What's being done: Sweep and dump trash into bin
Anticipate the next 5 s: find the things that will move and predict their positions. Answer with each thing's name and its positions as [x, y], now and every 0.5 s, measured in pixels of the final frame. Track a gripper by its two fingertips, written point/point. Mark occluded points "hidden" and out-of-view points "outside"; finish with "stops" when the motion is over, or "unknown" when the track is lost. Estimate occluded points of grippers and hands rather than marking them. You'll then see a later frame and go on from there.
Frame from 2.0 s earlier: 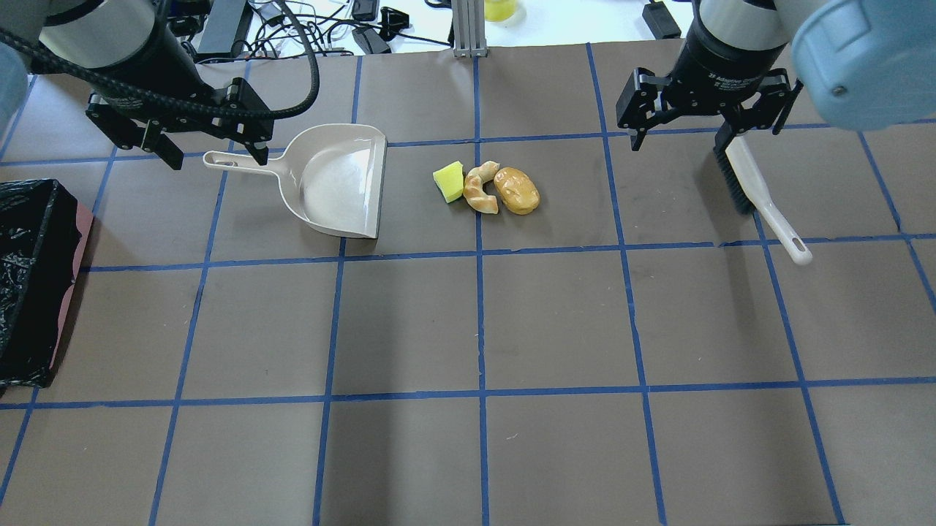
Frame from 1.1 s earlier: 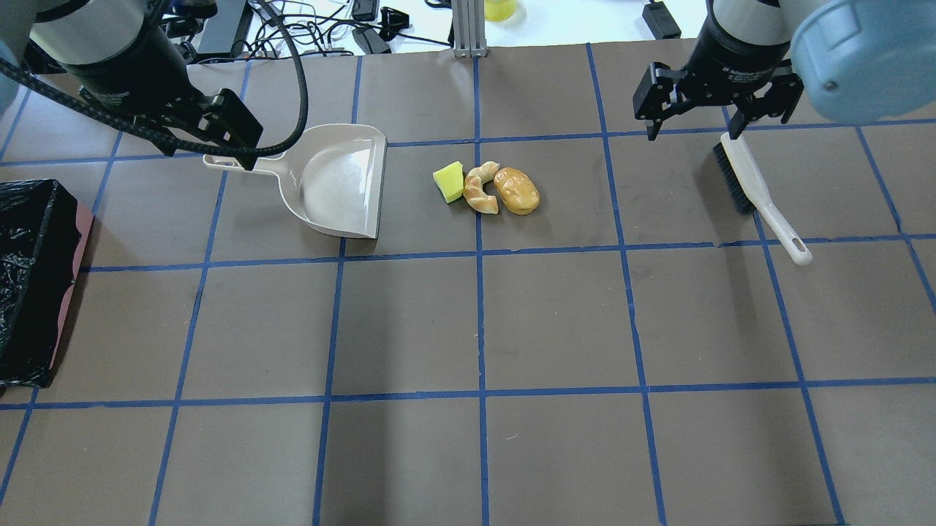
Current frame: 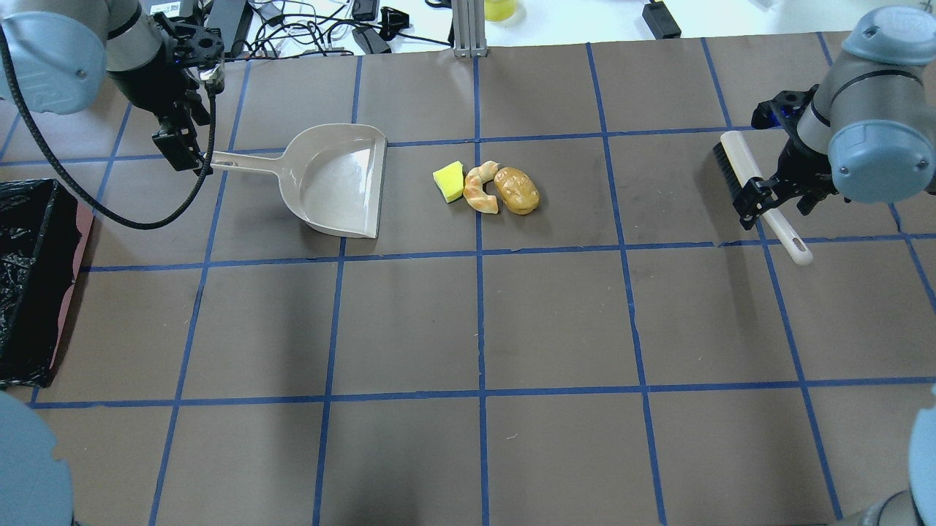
white hand brush with black bristles: [756, 191] [756, 191] [755, 191] [754, 191] [752, 190] [752, 184] [716, 166] [655, 169] [600, 181] [555, 199] [521, 211]
robot's left gripper: [208, 128]/[209, 174] [222, 119]/[209, 162] [229, 119]/[217, 159] [233, 137]/[227, 177] [231, 149]/[229, 188] [233, 152]/[231, 182] [236, 154]/[235, 181] [239, 162]/[238, 181] [241, 164]/[240, 179] stops
robot's right gripper: [745, 227]/[799, 214] [757, 247]/[808, 233] [757, 258]/[800, 246] [774, 262]/[803, 255] [781, 260]/[797, 256] [781, 253]/[797, 250] [739, 238]/[756, 236] [656, 228]/[674, 227] [583, 246]/[601, 249] [541, 267]/[557, 272] [511, 288]/[527, 293]

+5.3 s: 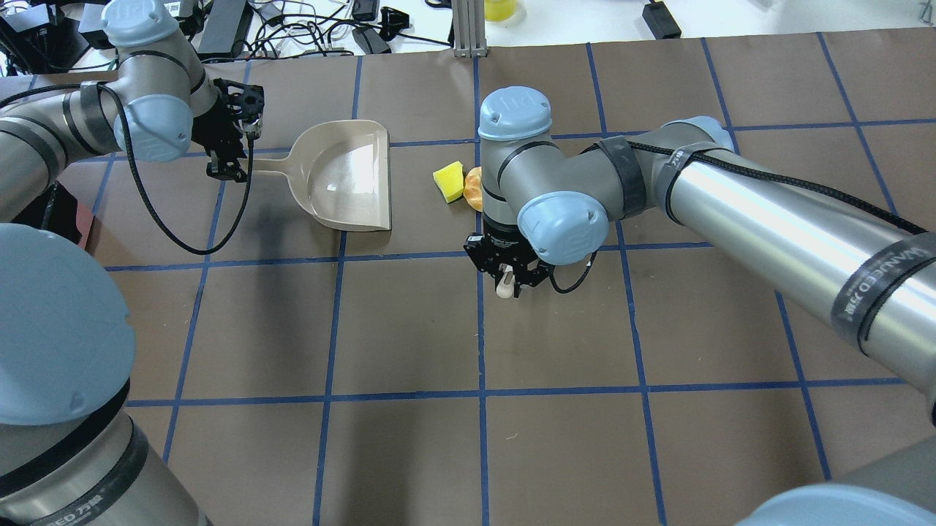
beige dustpan: [328, 172] [328, 172] [328, 172] [328, 172] [328, 172] [328, 172] [328, 172] [328, 172] [328, 172] [325, 168] [290, 159]
white hand brush with black bristles: [507, 216] [483, 212] [459, 208] [437, 211] [406, 216] [372, 220] [344, 220] [372, 203] [490, 153] [629, 134] [724, 142]
yellow sponge piece: [449, 181] [433, 168] [416, 155] hidden hidden [384, 141] [376, 144] [376, 143] [376, 143] [373, 137] [340, 126]
croissant: [480, 187] [457, 183] [434, 179] hidden hidden hidden [353, 161] [345, 156] [345, 156] [342, 151] [309, 142]
golden oval bread roll: hidden hidden hidden hidden hidden [351, 193] hidden hidden [328, 187] [325, 182] [289, 175]
robot's left gripper: [246, 167]/[244, 182] [246, 167]/[244, 182] [247, 167]/[245, 182] [247, 168]/[246, 183] [247, 168]/[246, 183] [248, 169]/[246, 184] [249, 170]/[247, 184] [250, 169]/[249, 184] [249, 167]/[248, 182] [244, 163]/[243, 178] [206, 155]/[205, 171]
robot's right gripper: [501, 289]/[516, 294] [476, 284]/[491, 288] [455, 279]/[470, 282] [437, 286]/[452, 287] [417, 289]/[433, 289] [379, 294]/[394, 293] [342, 298]/[358, 297] [357, 285]/[374, 285] [456, 230]/[475, 231] [625, 206]/[644, 207] [757, 216]/[775, 216]

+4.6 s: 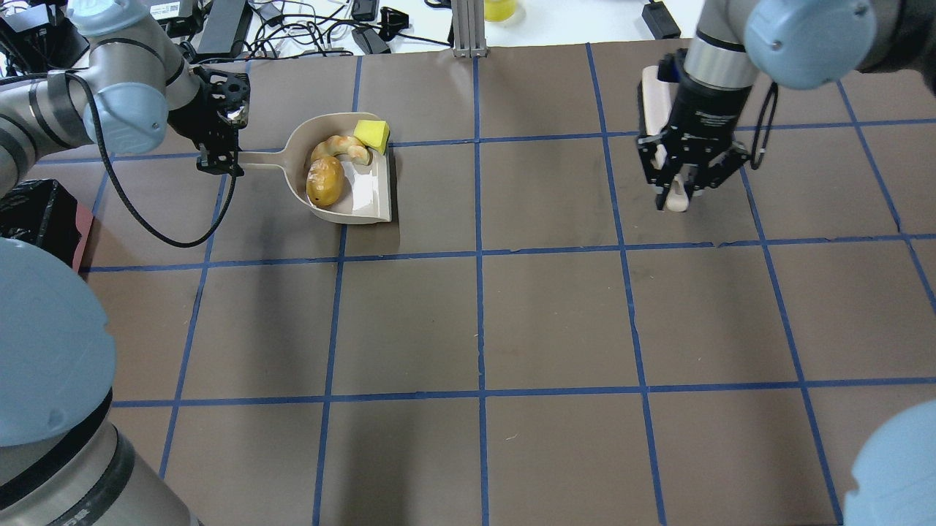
beige dustpan: [325, 167] [280, 157] [196, 167] [89, 182] [13, 223] [0, 255] hidden hidden hidden hidden hidden
white hand brush with black bristles: [663, 134] [741, 144] [753, 161] [752, 177] [754, 184] stops
yellow sponge piece: [371, 134] [331, 124] [256, 133] [152, 146] [59, 187] [3, 238] hidden hidden hidden hidden [3, 262]
croissant: [341, 149] [300, 140] [221, 148] [113, 160] [21, 193] hidden hidden hidden hidden hidden [13, 267]
golden oval bread roll: [325, 180] [279, 173] [193, 184] [77, 200] hidden hidden hidden hidden hidden [1, 326] [1, 326]
robot's left gripper: [240, 161]/[239, 176] [193, 155]/[192, 171] [112, 165]/[108, 182] outside outside outside outside outside outside outside outside
robot's right gripper: [660, 208]/[679, 210] [767, 218]/[784, 217] [774, 230]/[791, 228] [767, 249]/[784, 249] [773, 253]/[791, 252] [773, 253]/[790, 251] [761, 249]/[803, 245] [758, 233]/[815, 228] [745, 180]/[809, 176] [663, 120]/[738, 117] [616, 99]/[698, 100]

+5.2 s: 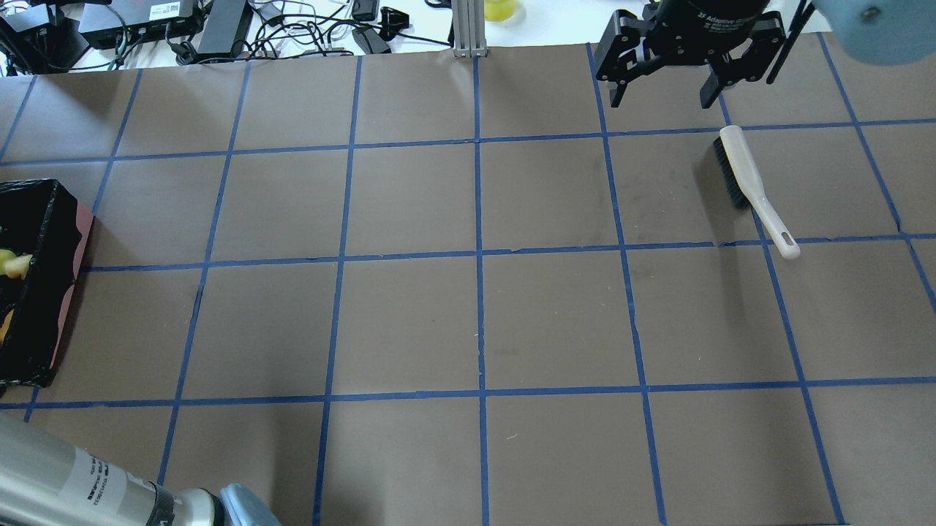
beige dustpan: hidden hidden hidden [18, 183] [104, 147] [218, 130] [283, 135] [314, 147] [329, 163] [332, 171] [335, 178]
robot's left gripper: outside outside outside outside [3, 74]/outside [134, 79]/[125, 96] [194, 122]/[190, 137] [230, 134]/[227, 148] [250, 149]/[245, 163] stops
robot's right gripper: [616, 101]/[699, 103] [622, 126]/[707, 128] [622, 144]/[706, 146] [623, 145]/[707, 146] [624, 143]/[707, 137] [628, 147]/[708, 136] [632, 149]/[711, 135] [649, 141]/[728, 130] stops

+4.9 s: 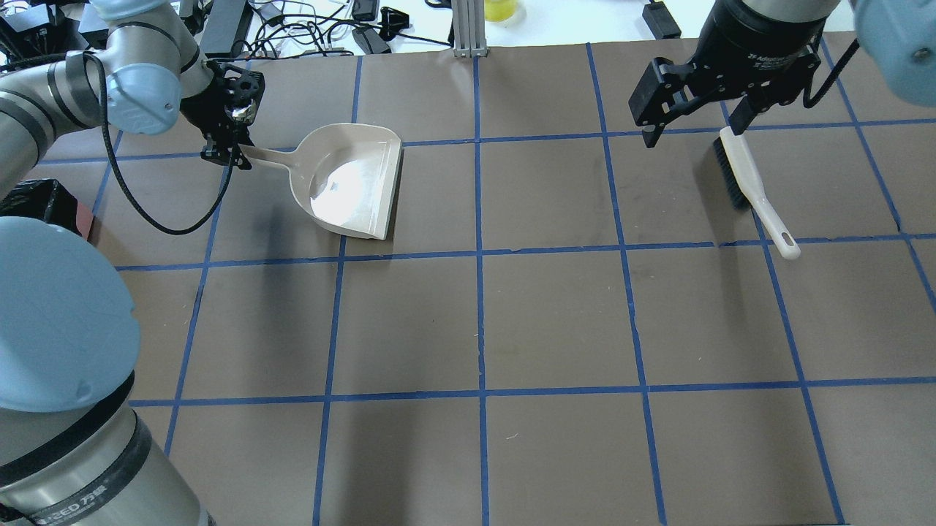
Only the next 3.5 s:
robot's left gripper: [252, 155]/[248, 169] [256, 151]/[251, 173] [250, 133]/[248, 158] [256, 110]/[260, 136] [266, 110]/[284, 137] [228, 148]/[264, 167] [204, 168]/[251, 179] [182, 174]/[255, 178]

